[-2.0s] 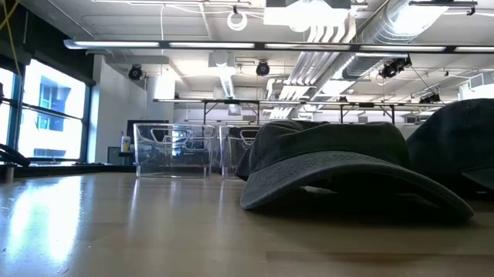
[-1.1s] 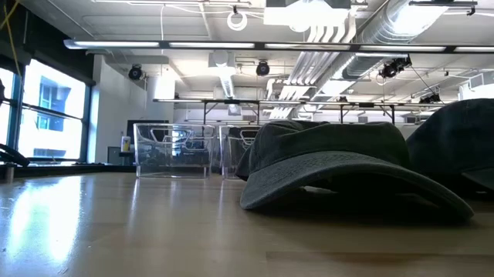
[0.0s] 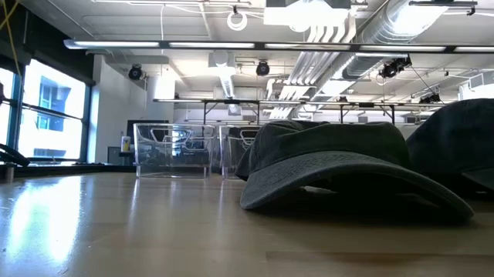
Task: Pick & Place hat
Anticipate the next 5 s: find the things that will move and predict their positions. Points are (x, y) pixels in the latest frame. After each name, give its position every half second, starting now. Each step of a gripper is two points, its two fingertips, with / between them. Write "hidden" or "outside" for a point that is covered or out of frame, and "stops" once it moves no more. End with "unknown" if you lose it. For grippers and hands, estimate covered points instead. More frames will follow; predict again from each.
dark baseball cap: hidden hidden hidden hidden (186, 80) (187, 99) (183, 102) (179, 104) (182, 112) (188, 124) (181, 124)
robot's left gripper: outside outside outside (193, 13)/(193, 13) (186, 56)/(187, 56) (188, 82)/(188, 82) (187, 79)/(188, 79) (184, 76)/(184, 76) (179, 93)/(179, 93) (204, 99)/(204, 100) (184, 98)/(184, 98)

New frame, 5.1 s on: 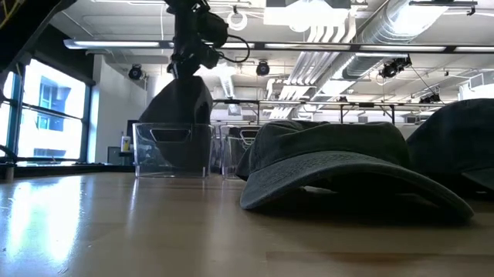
dark baseball cap: (179, 123) (182, 132) (188, 134) (189, 135) (189, 135) (189, 135) (190, 137) stops
robot's left gripper: (184, 96)/(184, 96) (183, 116)/(183, 116) (191, 119)/(196, 117) (195, 120)/(205, 119) (186, 111)/(199, 111) (185, 101)/(190, 99) (187, 118)/(188, 118) (190, 103)/(190, 103) (216, 113)/(216, 113) (212, 112)/(212, 112) (219, 86)/(219, 86)

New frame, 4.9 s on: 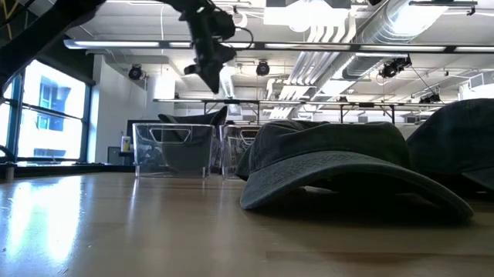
faded gray baseball cap: (343, 168) (343, 168) (343, 168) (343, 168) (326, 147) (310, 116) (310, 105) (316, 60) (322, 33) hidden (313, 12)
robot's left gripper: (215, 92)/(215, 92) (238, 75)/(238, 75) (231, 74)/(231, 74) (175, 84)/(175, 83) outside (268, 11)/outside (290, 29)/outside outside outside outside outside
robot's right gripper: outside (323, 20)/(329, 28) (336, 68)/(342, 90) (353, 142)/(354, 156) (345, 111)/(344, 114) outside/(317, 1) outside outside outside outside outside

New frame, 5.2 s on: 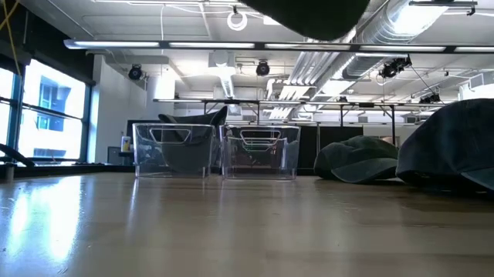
faded gray baseball cap: (313, 12) hidden hidden hidden hidden hidden hidden hidden (274, 31) (220, 20) (275, 44)
robot's left gripper: outside outside outside outside outside outside outside outside (211, 66)/(213, 57) (250, 11)/outside (242, 17)/outside

